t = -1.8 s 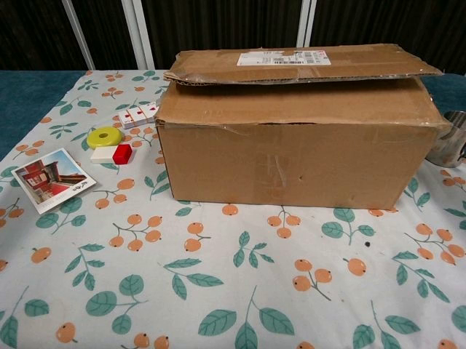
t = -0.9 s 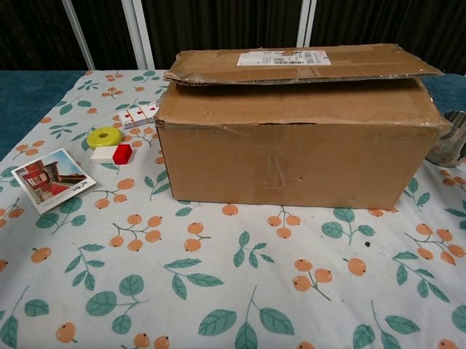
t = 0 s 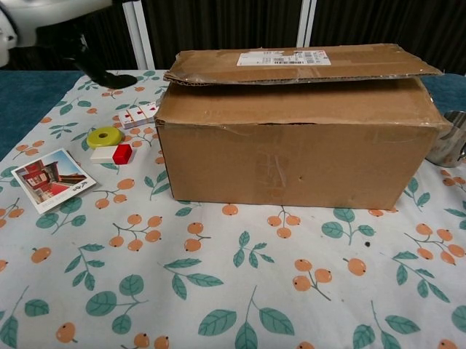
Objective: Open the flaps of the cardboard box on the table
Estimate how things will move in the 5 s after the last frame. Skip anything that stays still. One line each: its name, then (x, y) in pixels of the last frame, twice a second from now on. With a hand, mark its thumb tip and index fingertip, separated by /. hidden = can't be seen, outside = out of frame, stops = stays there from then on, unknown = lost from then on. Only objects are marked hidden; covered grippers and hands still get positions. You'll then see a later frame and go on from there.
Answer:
brown cardboard box: (297, 126) (297, 125) (299, 111) (297, 106) (296, 108) (297, 126) stops
left robot hand: (135, 80)/(173, 6) (193, 86)/(226, 18) (226, 29)/(248, 0) outside outside (192, 6)/(218, 0) outside outside outside outside outside

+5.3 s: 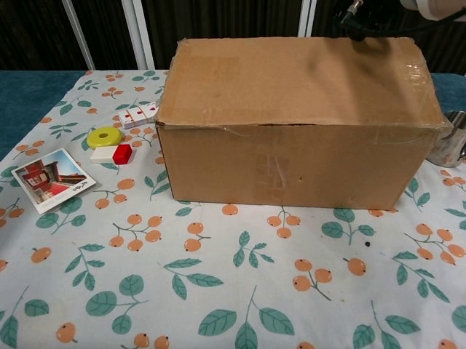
brown cardboard box: (297, 121) (298, 112) (300, 102) (300, 98) (297, 98) (301, 134) (302, 152) (299, 148) stops
left robot hand: outside outside outside outside outside outside outside outside outside (141, 21)/(171, 13) (263, 49)/(282, 60)
right robot hand: (358, 38)/(342, 44) (344, 18)/(336, 23) (331, 1)/(328, 6) outside outside outside outside outside outside outside outside

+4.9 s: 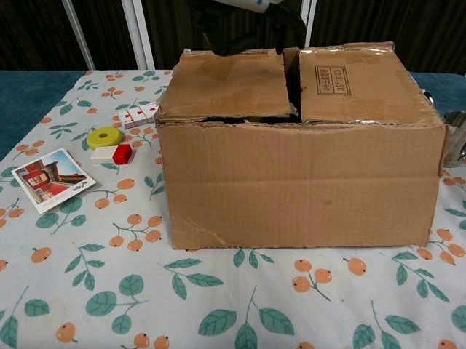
brown cardboard box: (299, 148) (299, 148) (296, 148) (291, 146) (287, 142) (278, 138) (269, 135) (268, 135) (265, 133) (253, 132) (259, 138)
left robot hand: (256, 41)/(280, 52) (295, 80)/(292, 95) (288, 78)/(284, 93) (272, 61)/(273, 70) (241, 25)/(256, 35) (195, 0)/(234, 9) outside outside outside outside outside

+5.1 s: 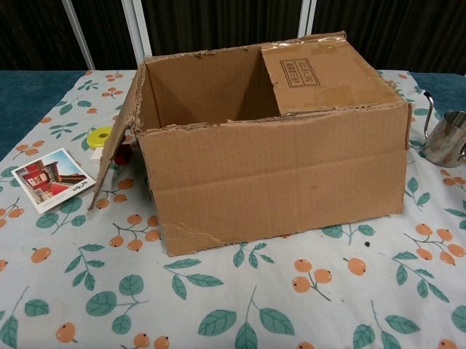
brown cardboard box: (261, 140) (261, 140) (261, 140) (261, 140) (261, 140) (261, 140) (261, 140) (261, 138) (263, 133) (270, 127) (271, 124)
right robot hand: outside outside (415, 8)/(398, 8) (239, 19)/(228, 57) (228, 79)/(237, 112) (266, 79)/(267, 97) (284, 67)/(280, 80) (301, 40)/(292, 56) (325, 7)/(313, 23) (345, 0)/(333, 6) outside

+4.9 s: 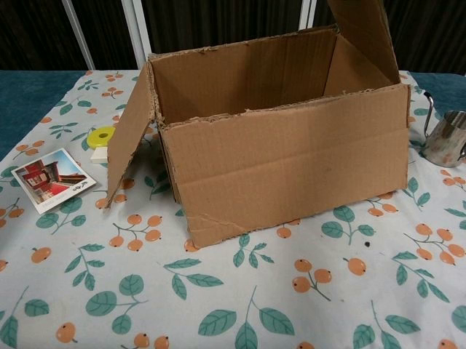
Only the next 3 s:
brown cardboard box: (271, 125) (273, 120) (284, 112) (287, 114) (288, 116) (284, 123) (282, 124)

